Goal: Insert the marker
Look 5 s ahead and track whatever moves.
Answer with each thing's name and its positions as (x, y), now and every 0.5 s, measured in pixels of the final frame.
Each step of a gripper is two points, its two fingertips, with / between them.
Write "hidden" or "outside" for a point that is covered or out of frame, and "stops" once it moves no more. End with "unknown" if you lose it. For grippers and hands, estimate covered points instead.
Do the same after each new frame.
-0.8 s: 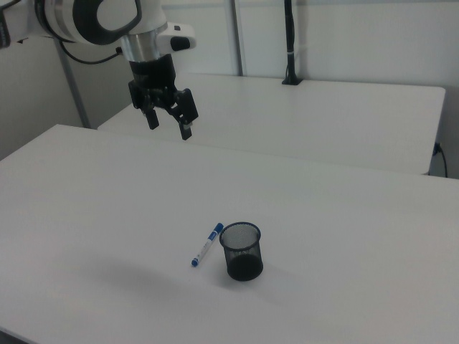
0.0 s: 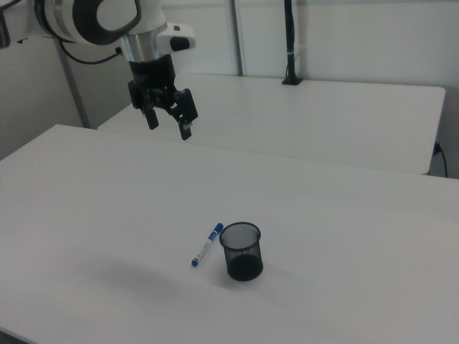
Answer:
blue and white marker: (207, 245) (207, 245) (207, 245) (207, 245) (207, 245) (204, 244) (208, 220) (214, 190) (223, 174) (238, 196) (243, 213)
gripper: (187, 137)/(157, 128) (192, 141)/(158, 135) (208, 173)/(174, 170) (223, 207)/(195, 203) (227, 226)/(205, 221) (223, 228)/(217, 227) (223, 223)/(218, 222) (228, 169)/(223, 167) (244, 148)/(238, 147) (259, 171)/(253, 169) (262, 180)/(256, 178)

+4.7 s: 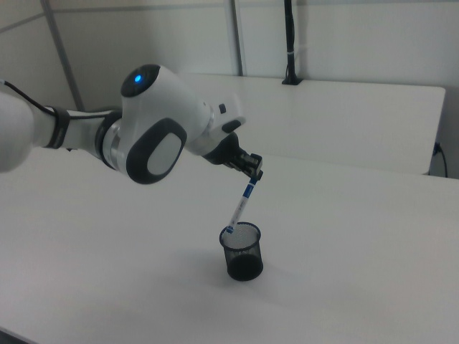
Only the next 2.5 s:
blue and white marker: (243, 203) (243, 217) (243, 232) (243, 240) stops
gripper: (260, 175)/(254, 173) (263, 183)/(258, 182) (268, 192)/(256, 189) (273, 184)/(245, 174) (254, 152)/(224, 143) (206, 141)/(177, 131)

